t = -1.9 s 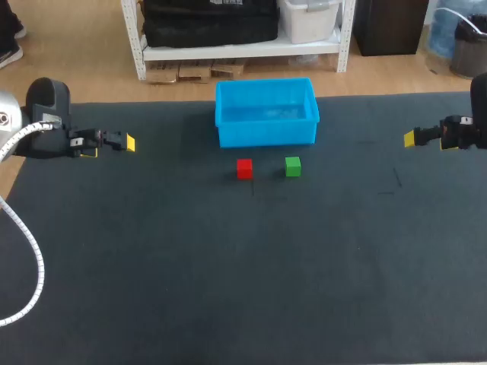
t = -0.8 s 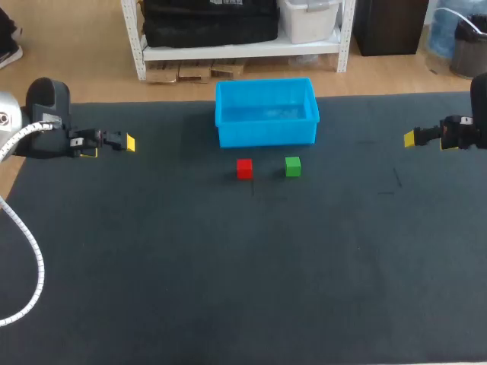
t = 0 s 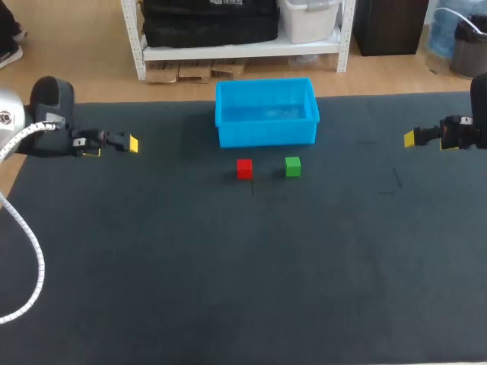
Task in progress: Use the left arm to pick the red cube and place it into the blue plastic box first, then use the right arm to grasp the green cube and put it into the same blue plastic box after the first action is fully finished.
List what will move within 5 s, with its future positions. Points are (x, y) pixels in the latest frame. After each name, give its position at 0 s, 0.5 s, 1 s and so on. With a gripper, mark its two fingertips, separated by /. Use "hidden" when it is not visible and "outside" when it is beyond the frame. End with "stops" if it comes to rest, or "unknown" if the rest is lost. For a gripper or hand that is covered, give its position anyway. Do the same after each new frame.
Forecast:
robot's left gripper: (99, 152)/(134, 149) (110, 144)/(147, 136) (130, 139)/(172, 133) (131, 136)/(174, 132) (143, 135)/(187, 132) (172, 129)/(216, 128) (197, 128)/(241, 127) (213, 134)/(256, 133) (216, 143)/(257, 142) (219, 159)/(259, 157) (219, 168)/(258, 165)

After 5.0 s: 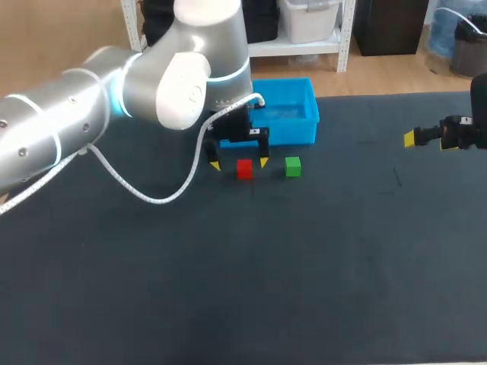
red cube: (244, 169) (244, 169) (243, 169) (242, 168) (242, 156) (238, 142) (234, 132) (229, 122) (228, 107) (228, 93) (233, 97)
robot's left gripper: (219, 168)/(258, 165) (219, 170)/(258, 168) (225, 170)/(255, 170) (233, 170)/(247, 170) (234, 160)/(247, 160) (229, 131)/(243, 131) (227, 126)/(242, 126) (220, 123)/(235, 123) (215, 107)/(229, 108) (222, 93)/(235, 94) (230, 96)/(243, 97)

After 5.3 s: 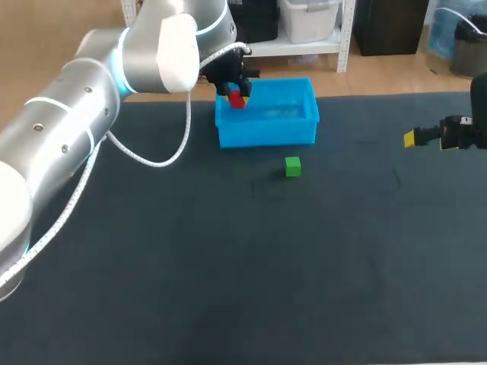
red cube: (237, 99) (241, 122) (234, 121) stops
robot's left gripper: (231, 99)/(243, 100) (231, 101)/(249, 102) (225, 95)/(261, 98) (221, 92)/(257, 96) (208, 89)/(244, 96) (181, 111)/(218, 120) (146, 145)/(183, 155) (134, 155)/(169, 169) (132, 149)/(165, 163) (128, 149)/(160, 162) (129, 148)/(161, 161)
robot's right gripper: (407, 144)/(440, 146) (407, 144)/(440, 146) (407, 144)/(440, 146) (407, 144)/(440, 146) (407, 144)/(440, 146) (407, 144)/(440, 146) (407, 144)/(440, 146) (407, 144)/(440, 146) (407, 144)/(440, 146) (407, 144)/(440, 146) (372, 147)/(407, 139)

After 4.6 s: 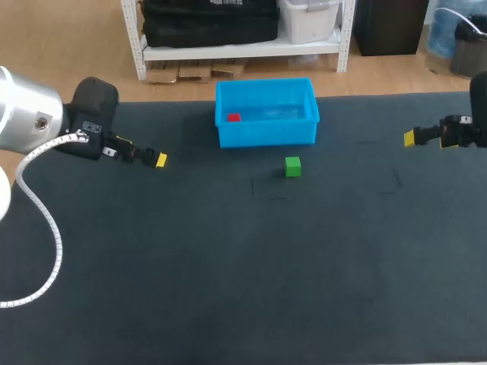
robot's right gripper: (407, 143)/(440, 144) (359, 149)/(395, 139) (329, 153)/(367, 136) (328, 157)/(368, 137) (315, 163)/(358, 146) (304, 156)/(347, 146) (296, 154)/(340, 148) (285, 162)/(326, 158) (276, 169)/(316, 165) (276, 170)/(315, 164) (286, 171)/(307, 168)

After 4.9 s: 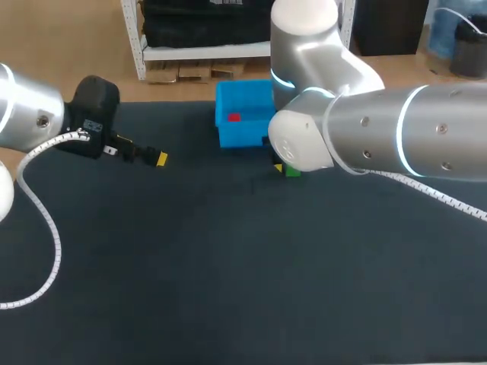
green cube: (293, 167) (297, 156) (302, 145) (302, 134) (301, 124) (296, 115) (290, 108) (285, 101) (284, 99) hidden hidden
robot's right gripper: (282, 170)/(310, 167) (291, 170)/(304, 169) (292, 156)/(306, 155) (298, 125)/(313, 124) (294, 124)/(309, 122) (289, 124)/(304, 122) (287, 115)/(302, 114) (275, 103)/(288, 101) (274, 97)/(287, 96) (275, 101)/(288, 99) (272, 101)/(292, 98)

